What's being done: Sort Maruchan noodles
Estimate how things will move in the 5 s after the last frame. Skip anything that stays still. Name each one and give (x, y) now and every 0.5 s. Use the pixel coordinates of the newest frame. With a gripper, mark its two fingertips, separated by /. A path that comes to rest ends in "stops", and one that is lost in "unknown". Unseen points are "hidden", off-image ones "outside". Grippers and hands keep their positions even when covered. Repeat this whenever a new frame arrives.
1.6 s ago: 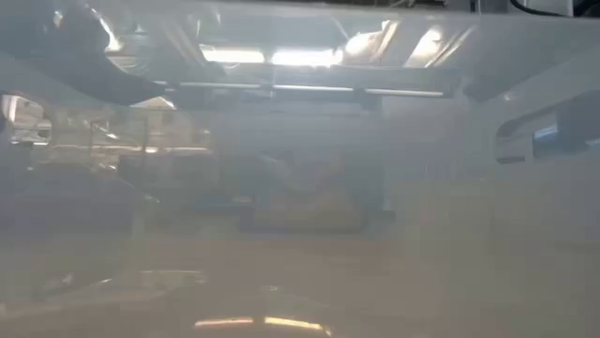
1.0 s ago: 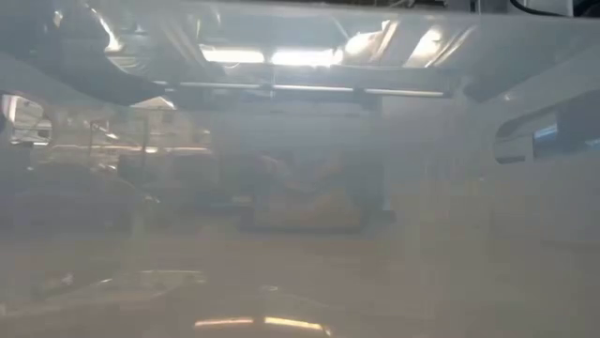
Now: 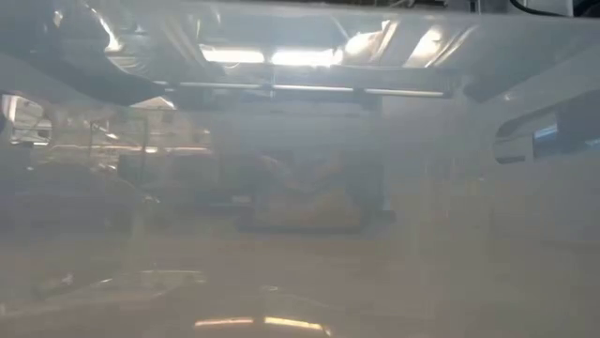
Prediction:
translucent plastic bin: (305, 178) (305, 178) (305, 178) (305, 178) (305, 178) (305, 178) (305, 178) (305, 178) (305, 178) (305, 162) (322, 139)
robot's left gripper: (163, 89)/(163, 89) (165, 65)/(165, 64) (168, 49)/(167, 49) (202, 41)/(202, 41) (277, 54)/(277, 53) (305, 44)/(298, 27) (310, 62)/(302, 41) (319, 98)/(316, 80) (311, 145)/(311, 134) (306, 145)/(307, 143) (289, 167)/(289, 167)

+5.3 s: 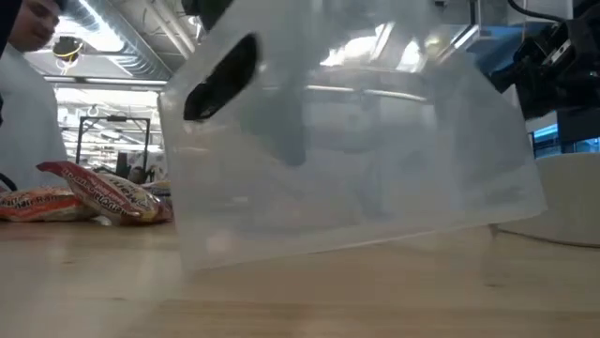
translucent plastic bin: (347, 130) (328, 164) (339, 166) (339, 166) (339, 166) (339, 166) (362, 168) (420, 173) (478, 178) (414, 178) (378, 173)
robot's left gripper: (290, 169)/(291, 168) (281, 174)/(290, 170) (315, 97)/(323, 84) (411, 64)/(414, 45) (444, 88)/(446, 72) (439, 148)/(432, 141) (417, 180)/(410, 177) (408, 183)/(408, 183) (362, 191)/(363, 191) (322, 191)/(322, 191) (295, 187)/(294, 187)

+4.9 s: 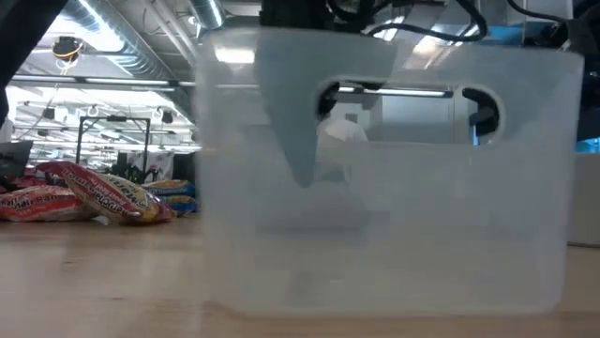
translucent plastic bin: (386, 173) (344, 172) stops
blue and yellow Maruchan noodle packet: (302, 192) (302, 192) (302, 192) (302, 192) (302, 192) (302, 192) (302, 192) (302, 192) (302, 192) (300, 147) (304, 89)
robot's left gripper: (296, 187)/(295, 187) (300, 166)/(298, 166) (278, 116)/(277, 116) (287, 128)/(293, 117) (311, 158)/(317, 151) (309, 154)/(310, 143) (296, 186)/(297, 179) (298, 194)/(298, 188) (298, 192)/(298, 192) (301, 134)/(301, 134) (308, 57)/(308, 57)

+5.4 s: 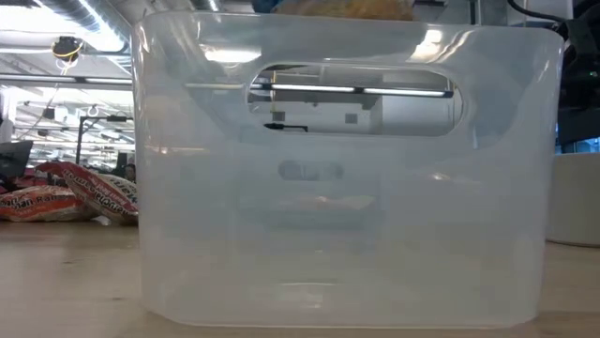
translucent plastic bin: (344, 172) (344, 172) (340, 172) (322, 172) (300, 172) (300, 172) (293, 172) stops
blue and yellow Maruchan noodle packet: (328, 4) (323, 58) (311, 104) (300, 107) (289, 105) (289, 105) (291, 96) stops
robot's left gripper: outside (335, 28)/(335, 28) (318, 73)/(318, 73) (311, 98)/(311, 98) (297, 78)/(297, 78) (298, 73)/(298, 73) (300, 58)/(300, 58) stops
robot's right gripper: (464, 89)/(464, 90) (464, 89)/(464, 90) (464, 89)/(464, 90) (464, 90)/(464, 90) (464, 89)/(464, 90) (464, 89)/(464, 90) (464, 90)/(464, 90) (464, 89)/(464, 89) (462, 87)/(462, 87) (461, 57)/(461, 57) (433, 50)/(433, 51)

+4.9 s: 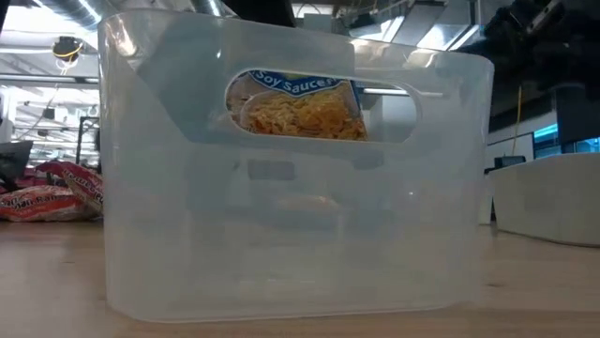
translucent plastic bin: (293, 172) (293, 172) (292, 172) (285, 172) (275, 172) (274, 171) (284, 172) (293, 176) (286, 178) (291, 179) (291, 179)
blue and yellow Maruchan noodle packet: (290, 96) (290, 96) (284, 98) (278, 100) (275, 100) (270, 107) (275, 122) (285, 150) (286, 168) stops
robot's left gripper: (300, 60)/(300, 60) (300, 60)/(300, 60) (293, 65)/(293, 65) (289, 67)/(289, 67) (291, 29)/(291, 29) (277, 49)/(277, 49) (294, 76)/(294, 76) (298, 129)/(298, 129) (292, 162)/(291, 163) (307, 111)/(300, 115) (280, 98)/(274, 99)
robot's right gripper: (439, 52)/(439, 52) (406, 51)/(406, 51) (384, 76)/(384, 76) (338, 98)/(338, 98) (345, 85)/(345, 85) (348, 87)/(348, 87) (349, 117)/(349, 117) (349, 128)/(349, 128) (348, 127)/(348, 127) (347, 128)/(347, 128) (361, 106)/(361, 106)

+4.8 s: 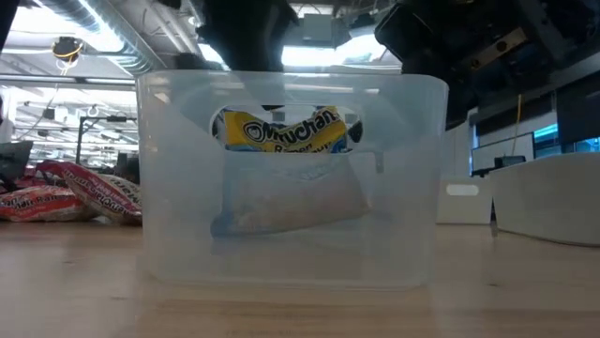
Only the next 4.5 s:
robot's left gripper: (279, 107)/(272, 110) (276, 61)/(273, 54) (275, 65)/(275, 54) (280, 78)/(281, 73) (224, 86)/(227, 75) (221, 95)/(223, 83) (220, 99)/(221, 88) stops
robot's right gripper: (352, 126)/(351, 126) (371, 77)/(371, 77) (371, 56)/(371, 56) (349, 88)/(350, 90) (342, 144)/(350, 151) (333, 193)/(348, 202) (333, 206)/(344, 213) (337, 210)/(340, 212) (336, 209)/(336, 209) (327, 170)/(327, 170)

